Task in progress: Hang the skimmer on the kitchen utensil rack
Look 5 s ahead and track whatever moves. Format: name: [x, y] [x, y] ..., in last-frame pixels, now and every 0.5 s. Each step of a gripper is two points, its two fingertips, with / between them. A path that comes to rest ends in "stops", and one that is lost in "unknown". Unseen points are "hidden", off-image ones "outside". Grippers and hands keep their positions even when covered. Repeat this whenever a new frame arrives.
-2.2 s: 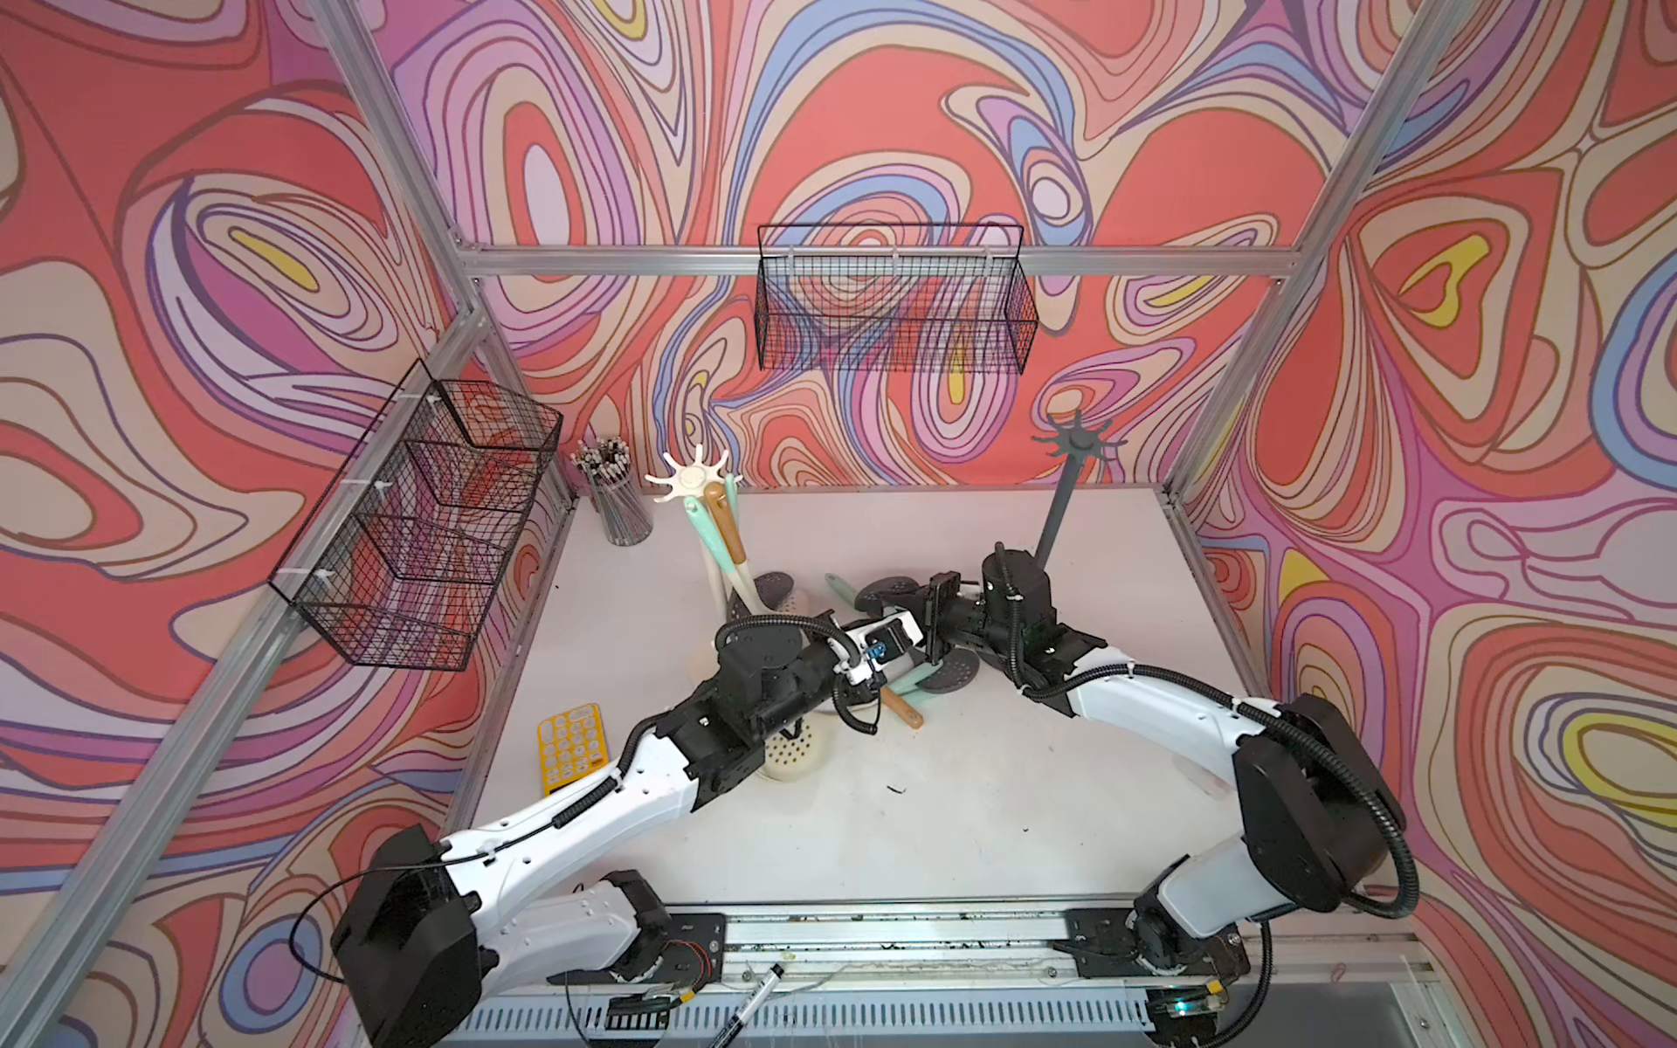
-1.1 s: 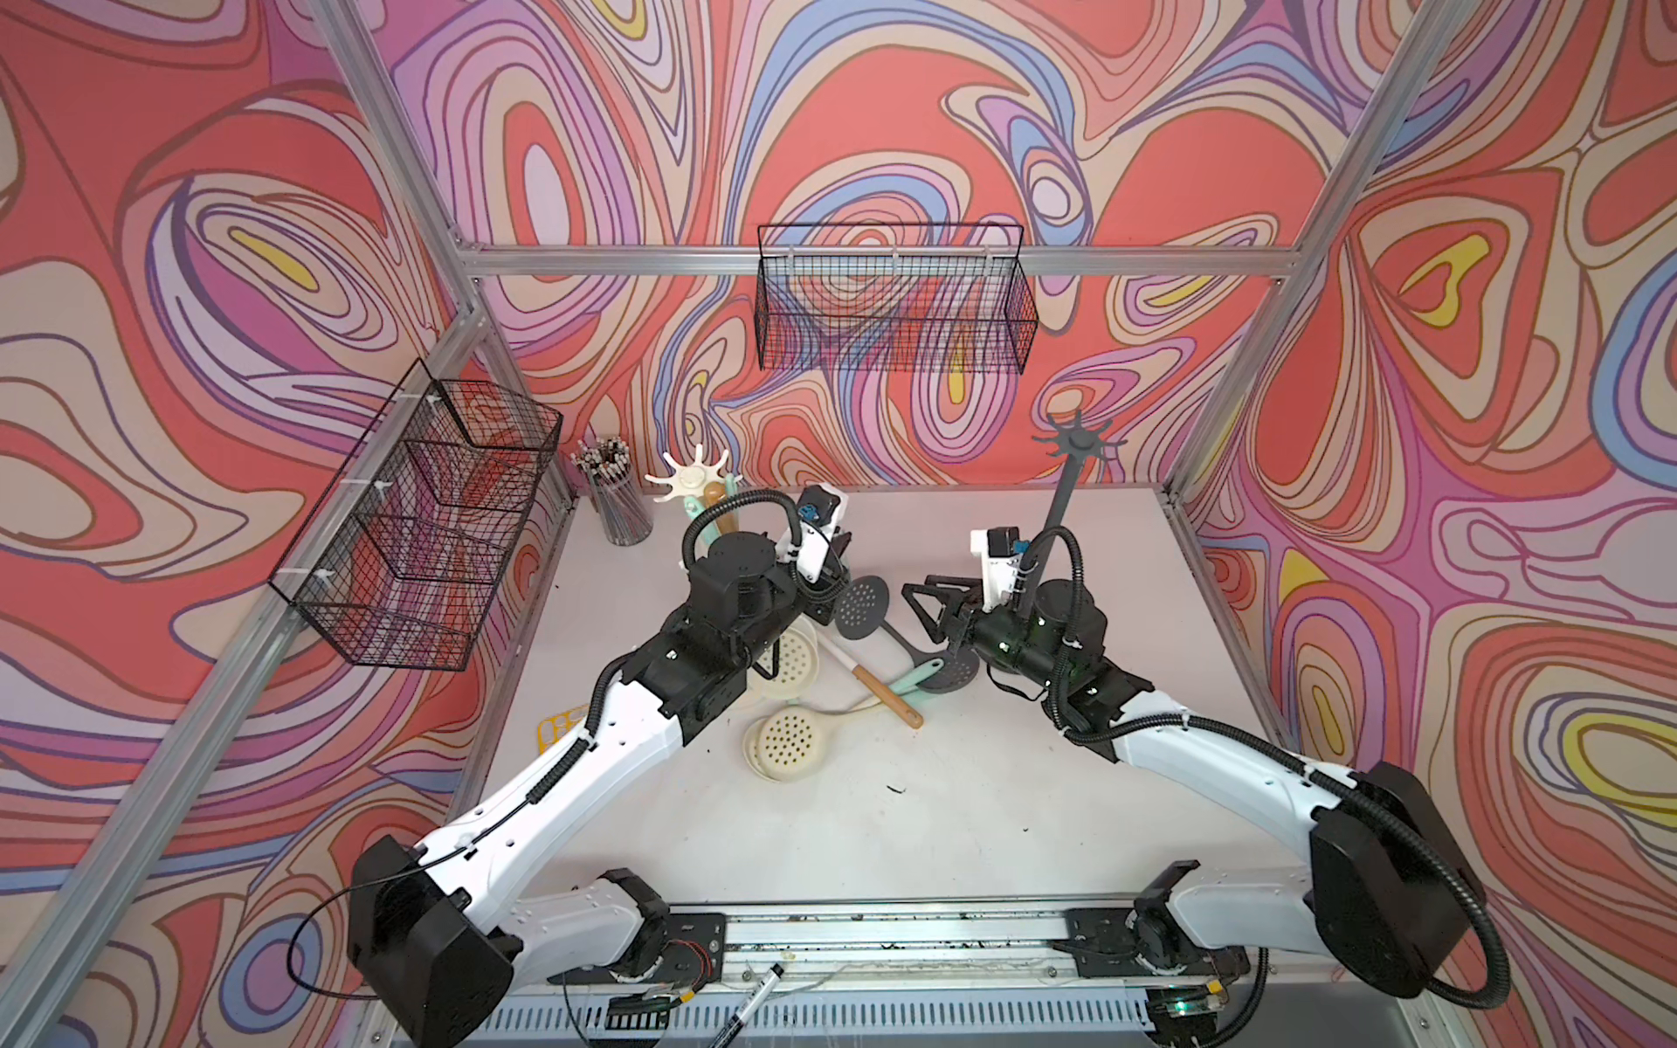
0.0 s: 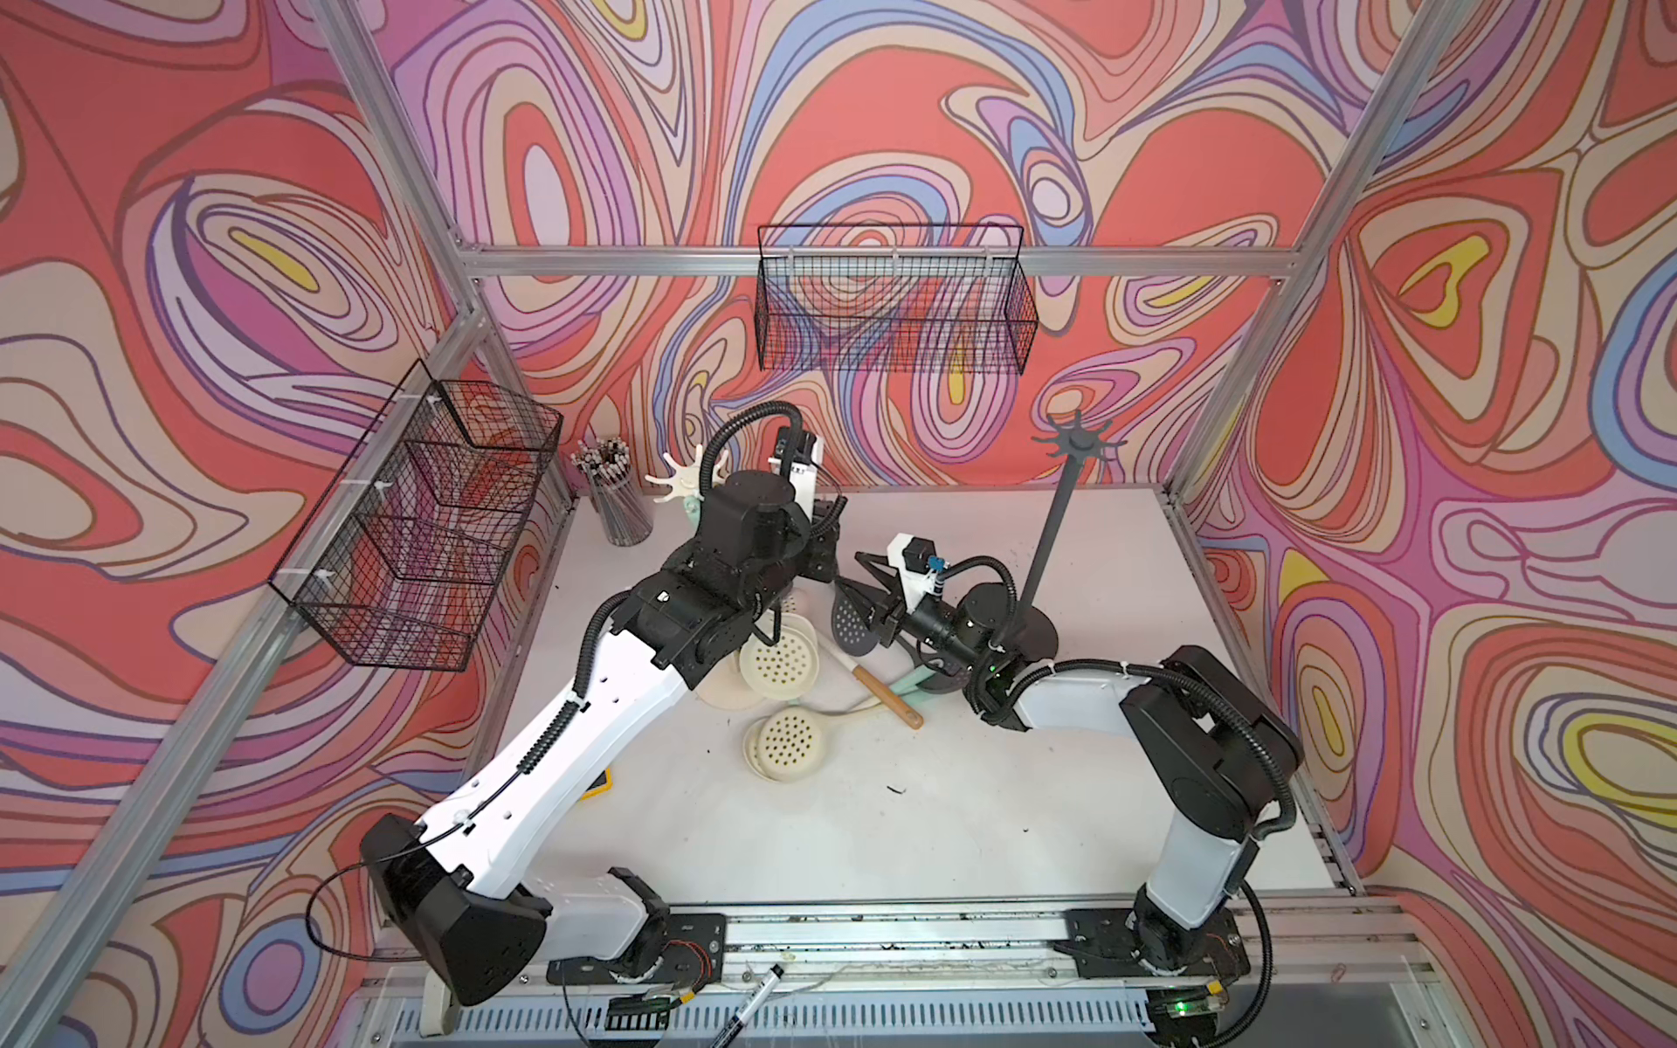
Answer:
dark grey skimmer with mint handle: [841, 574] [841, 571] [844, 566] [853, 546] [833, 540] [812, 534] [807, 516] stops
robot's left gripper: [820, 504]/[829, 506] [823, 499]/[832, 501] [793, 471]/[849, 484] [647, 425]/[741, 436] [626, 495]/[713, 500] [622, 528]/[707, 535] [628, 569]/[708, 575] [631, 592]/[709, 598] stops
robot's right gripper: [836, 578]/[853, 558] [824, 575]/[830, 568] [828, 571]/[831, 567] [832, 534]/[834, 530] [793, 535]/[794, 531] stops

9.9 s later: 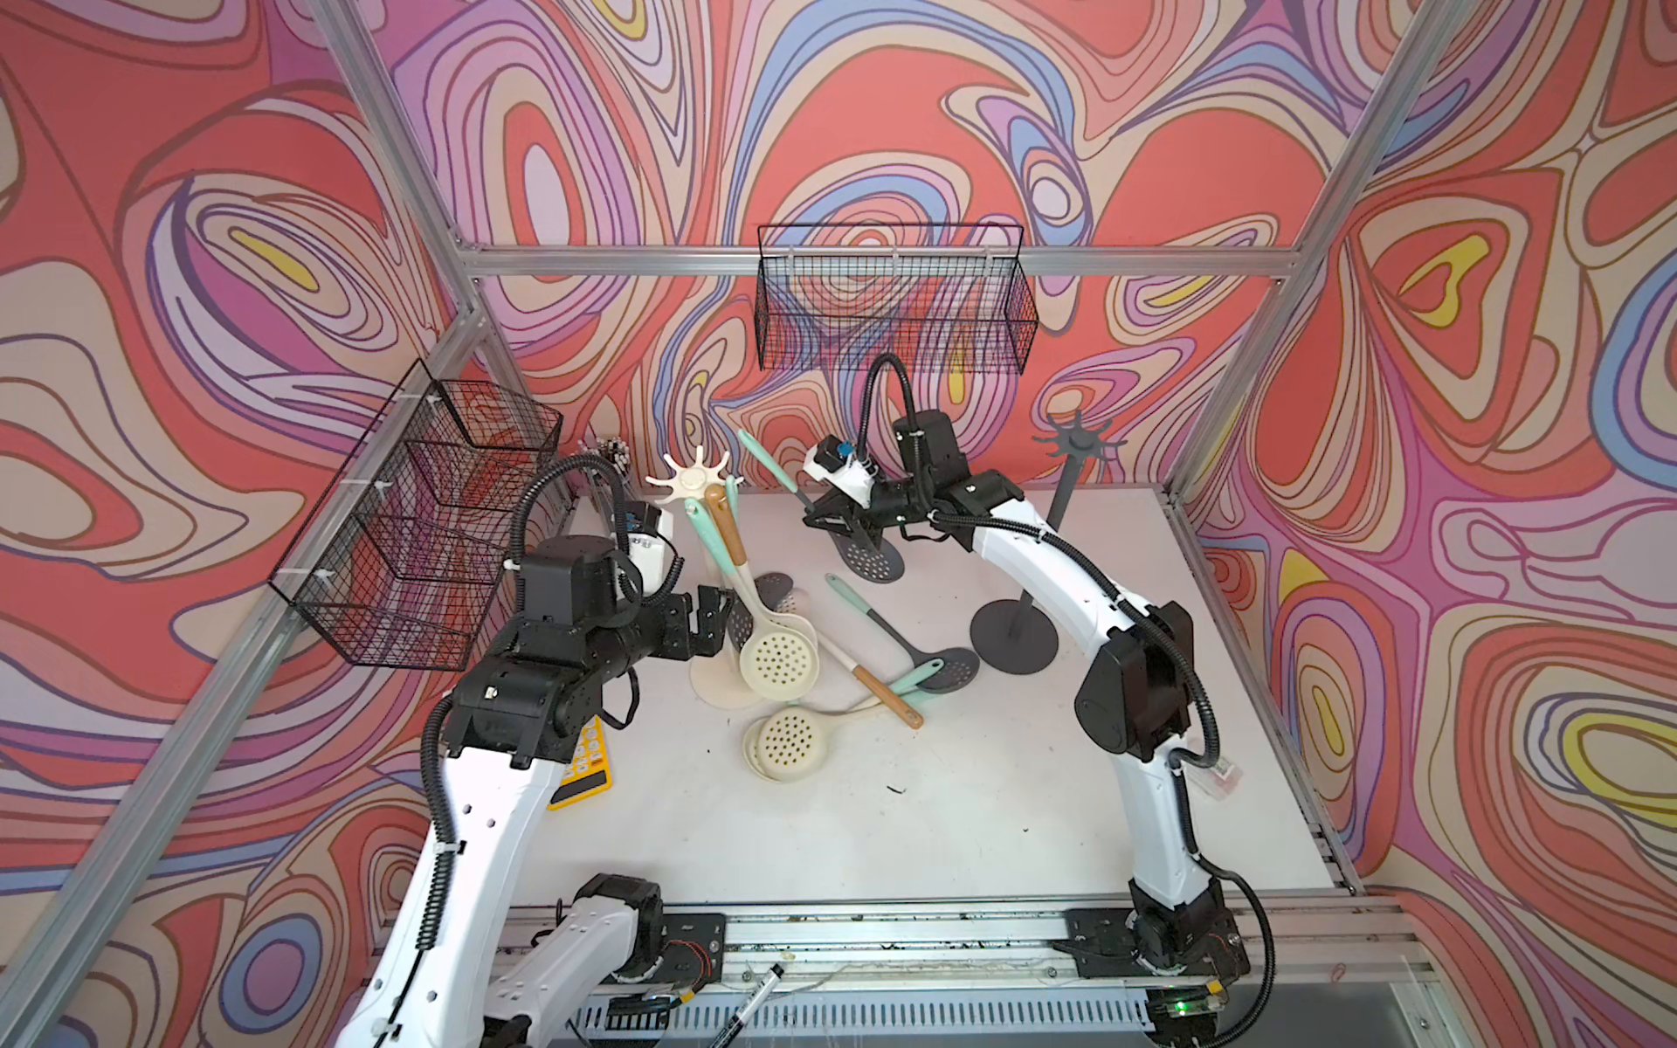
dark grey skimmer with mint handle: [825, 511] [828, 509] [824, 512] [817, 520] [815, 528] [815, 532] [815, 531] [816, 516] [820, 516] [806, 522] [747, 555]

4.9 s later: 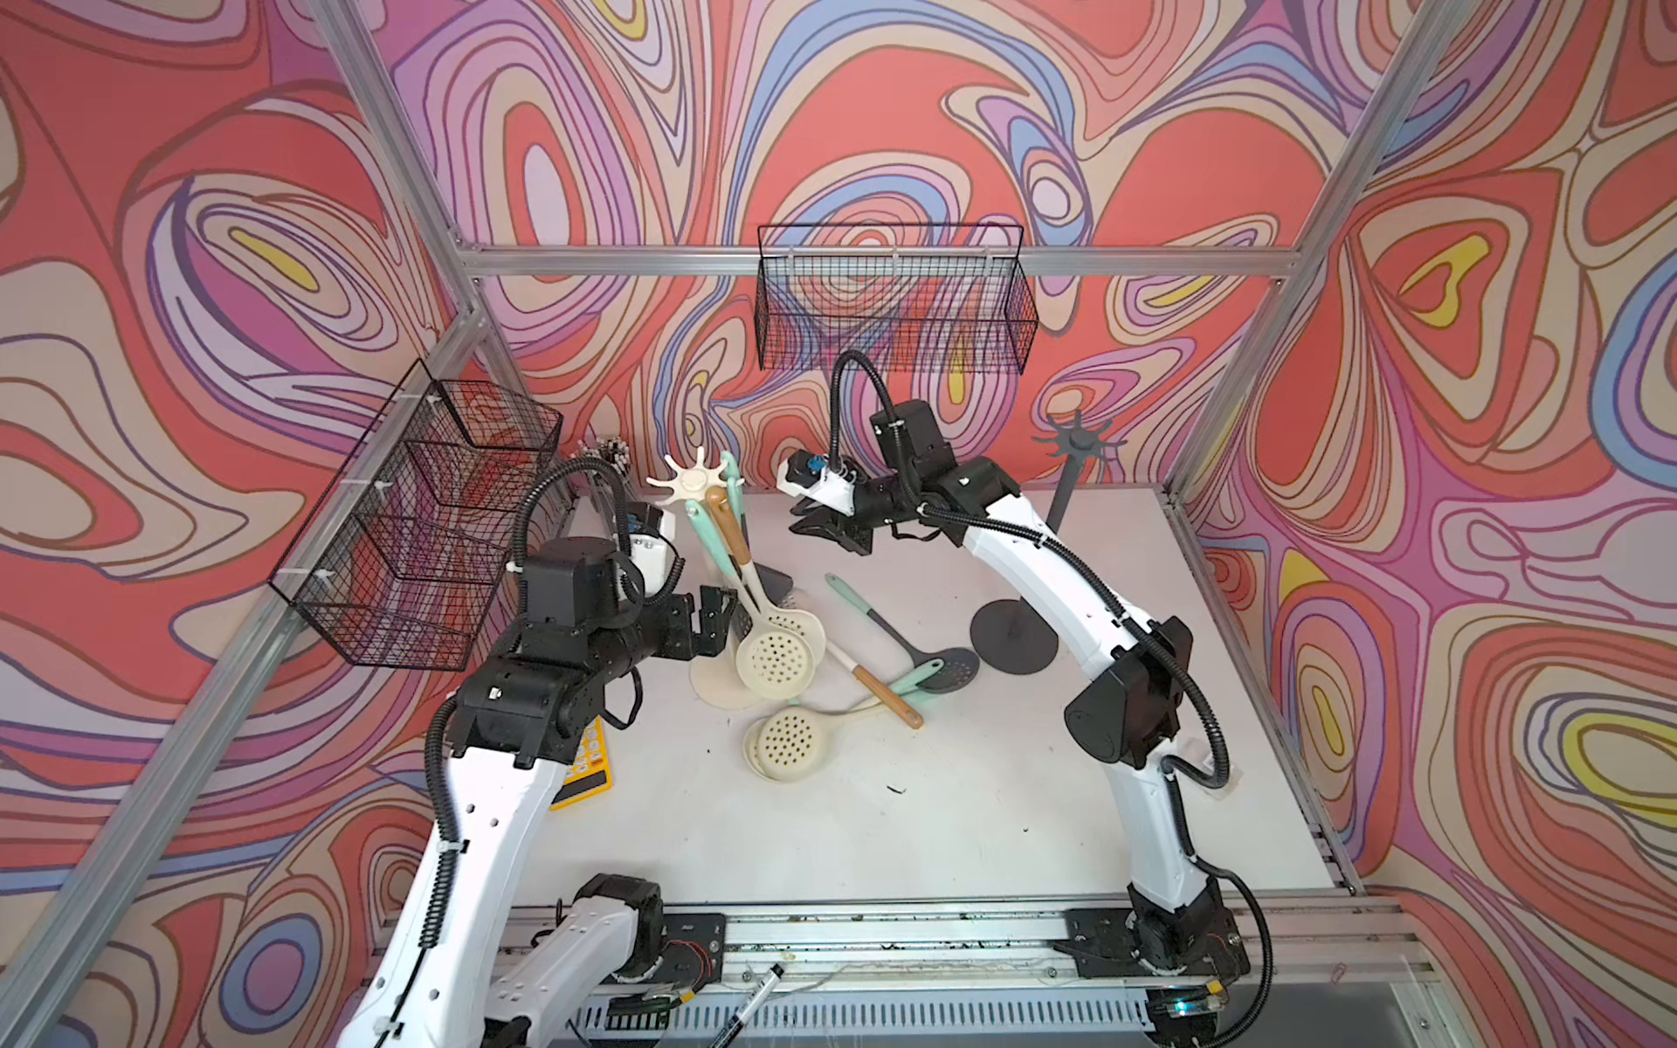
cream skimmer with wooden handle: [838, 658] [838, 658] [838, 658] [838, 658] [838, 658] [838, 658] [843, 653] [851, 645] [859, 637] [876, 627] [898, 615]
dark grey ladle: [778, 603] [778, 603] [778, 603] [778, 603] [778, 603] [778, 603] [782, 601] [788, 598] [794, 596] [803, 596] [815, 599]
robot's left gripper: [664, 589]/[735, 596] [656, 591]/[729, 596] [649, 621]/[725, 625] [658, 667]/[730, 666] [653, 667]/[725, 663] [653, 668]/[725, 663] [652, 667]/[724, 662] [652, 671]/[725, 668] [658, 672]/[731, 675] [716, 673]/[773, 682] [766, 690]/[814, 724]
robot's right gripper: [792, 529]/[794, 516] [773, 527]/[779, 502] [819, 542]/[842, 519] [873, 610]/[904, 602] [883, 639]/[913, 631] [852, 674]/[877, 660] [855, 683]/[869, 672] [855, 685]/[862, 679] [866, 674]/[873, 668] [894, 649]/[902, 645] [920, 639]/[929, 636]

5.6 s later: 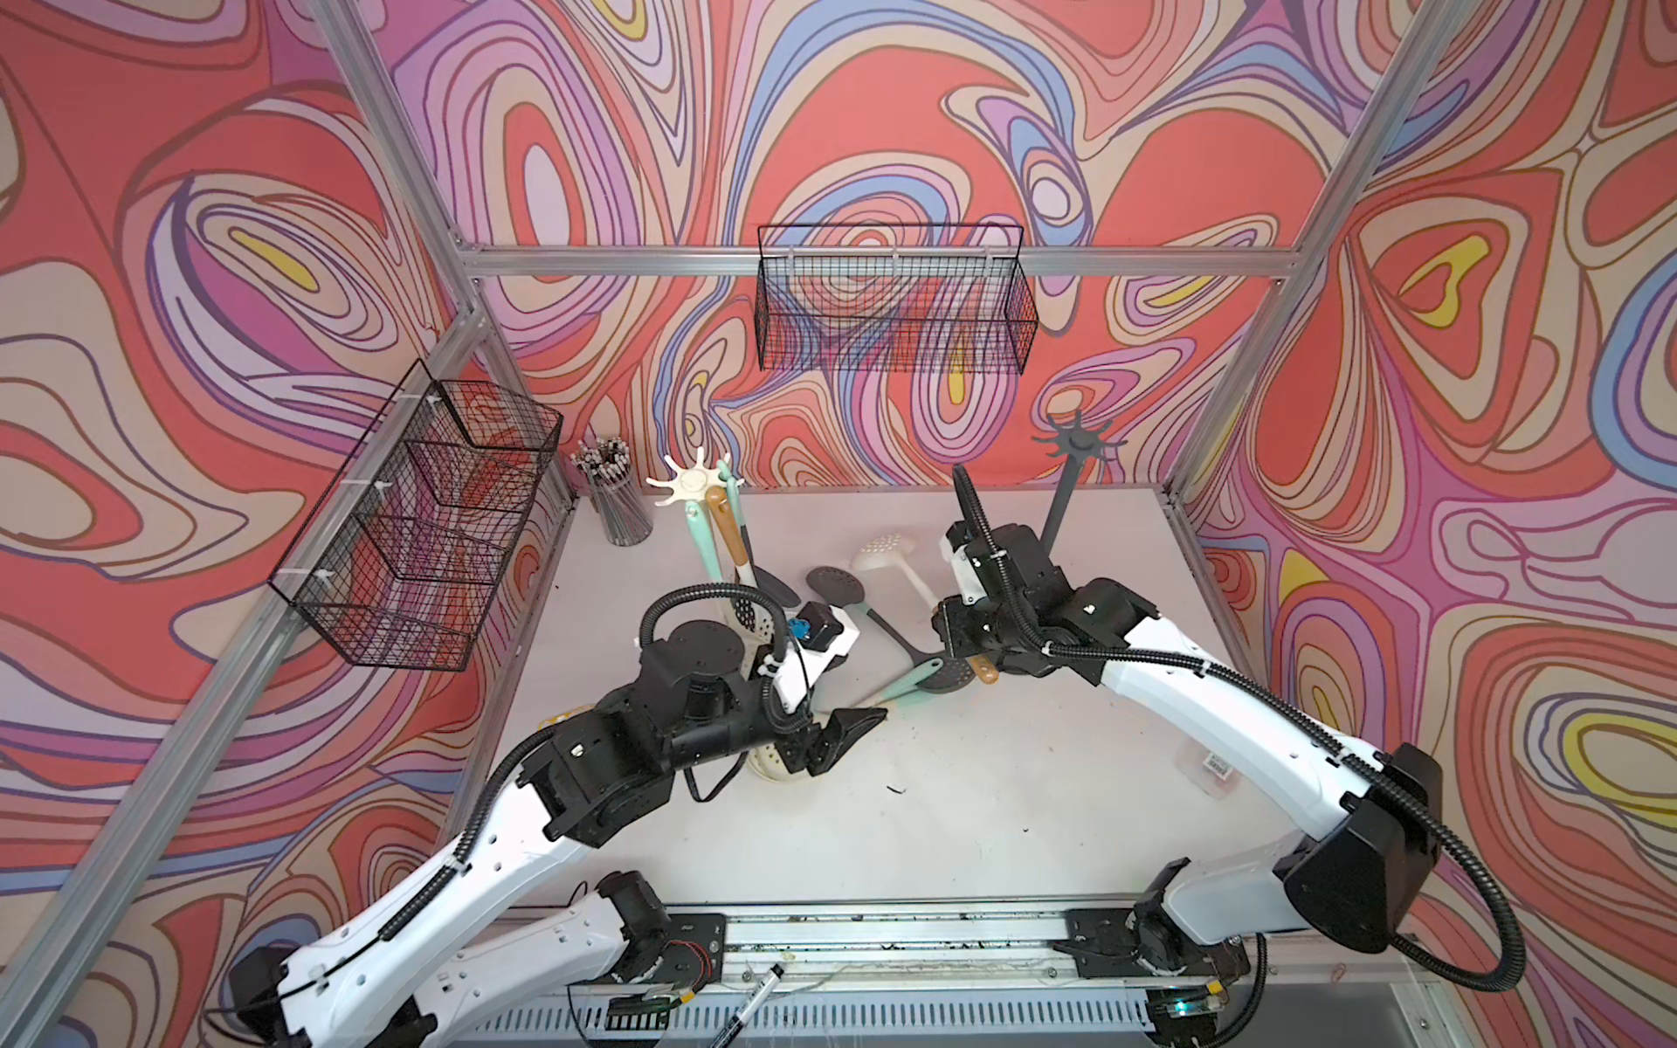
cream skimmer with wooden handle: [925, 600] [938, 604] [940, 618] [934, 632] [934, 644] [938, 652] [932, 649] [900, 642] [872, 673] stops
robot's left gripper: [847, 658]/[884, 713] [906, 642]/[927, 686] [924, 605]/[940, 641] [929, 593]/[940, 621] [933, 609]/[937, 621] [938, 612]/[940, 622] [928, 625]/[931, 635] [900, 630]/[906, 641] [886, 661]/[893, 670] stops
robot's right gripper: [936, 621]/[946, 619] [957, 626]/[966, 624] [966, 643]/[975, 640] [964, 655]/[973, 652] [964, 667]/[972, 663] [966, 663]/[978, 657] [965, 581]/[997, 568] [1002, 528]/[1040, 515] [955, 576]/[980, 552] [900, 629]/[910, 602] [868, 633]/[872, 608]

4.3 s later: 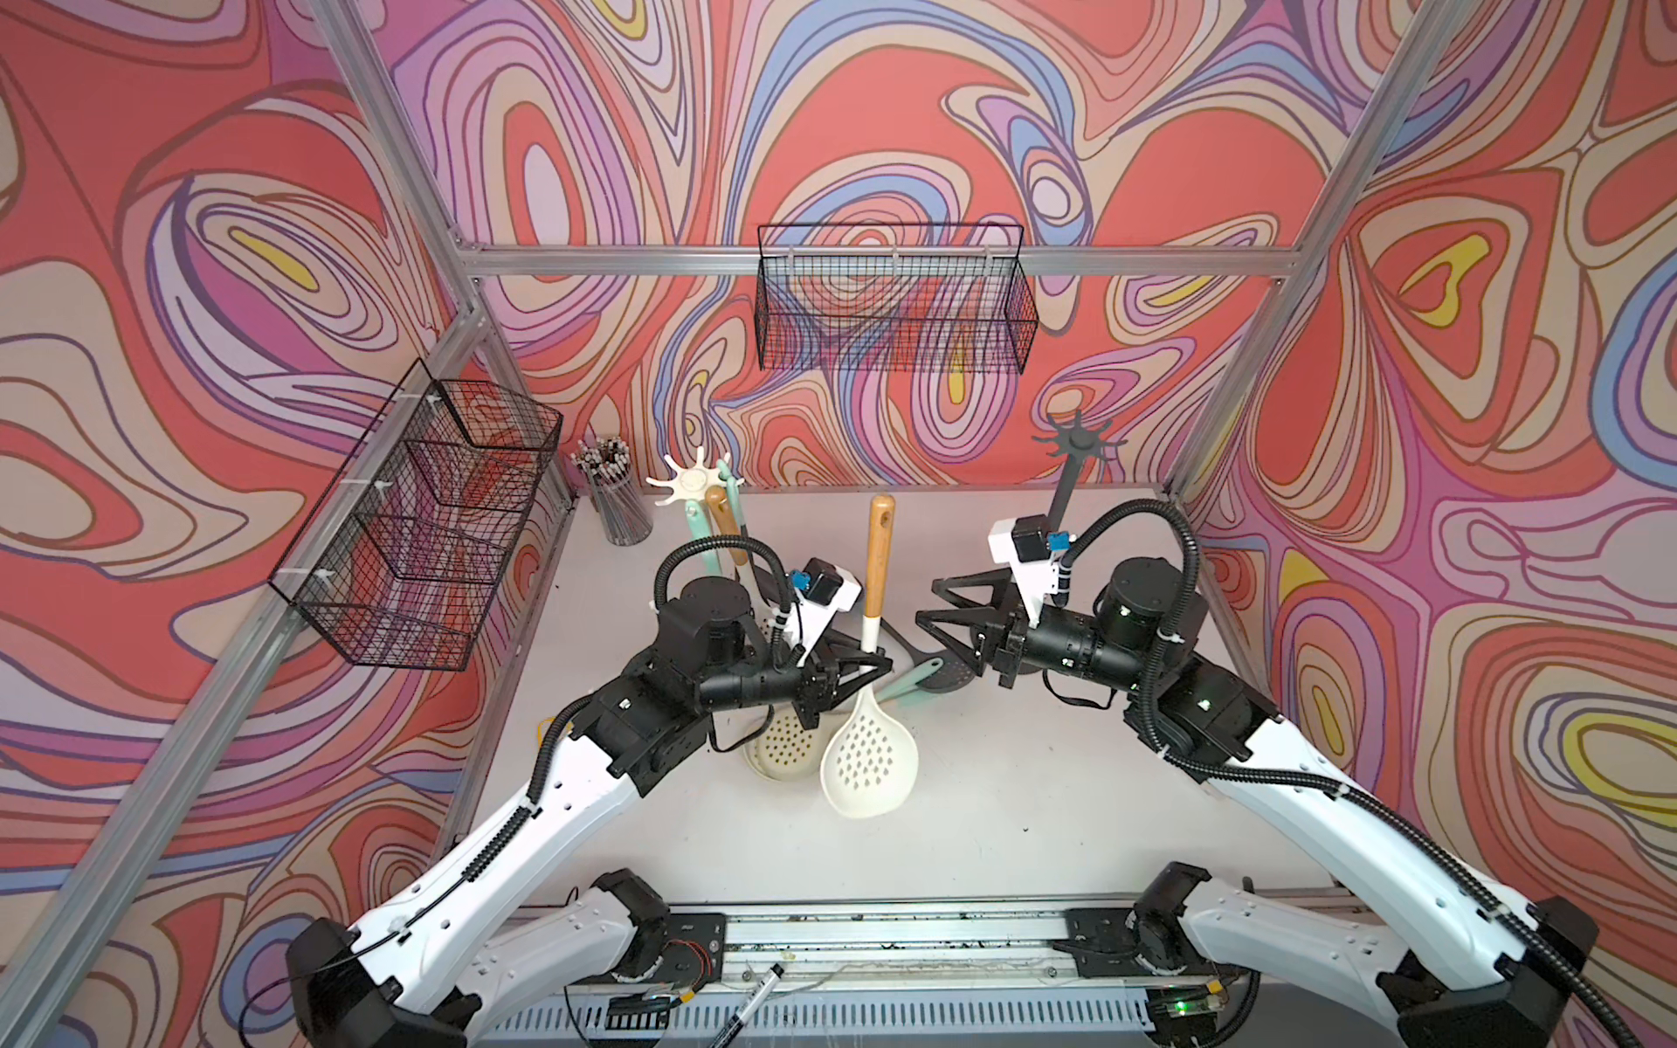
cream skimmer with wooden handle: [870, 671] [865, 679] [868, 671] [869, 665] [861, 668] [832, 683] [802, 698] [765, 712] [707, 719] [683, 724] [676, 718]
robot's left gripper: [884, 656]/[889, 665] [879, 664]/[883, 672] [889, 655]/[893, 663] [884, 650]/[888, 658] [830, 620]/[865, 668] [735, 641]/[799, 676] [635, 677]/[717, 688] [557, 673]/[652, 661] [556, 698]/[637, 668] [568, 711]/[641, 674] [566, 712]/[638, 672]
robot's right gripper: [917, 615]/[932, 589] [878, 635]/[883, 608] [863, 617]/[864, 603] [845, 617]/[846, 611] [848, 614]/[849, 609] [865, 620]/[868, 615] [827, 654]/[832, 649] [747, 662]/[753, 658] [698, 667]/[706, 662] [668, 673]/[675, 668] [657, 660]/[665, 655]

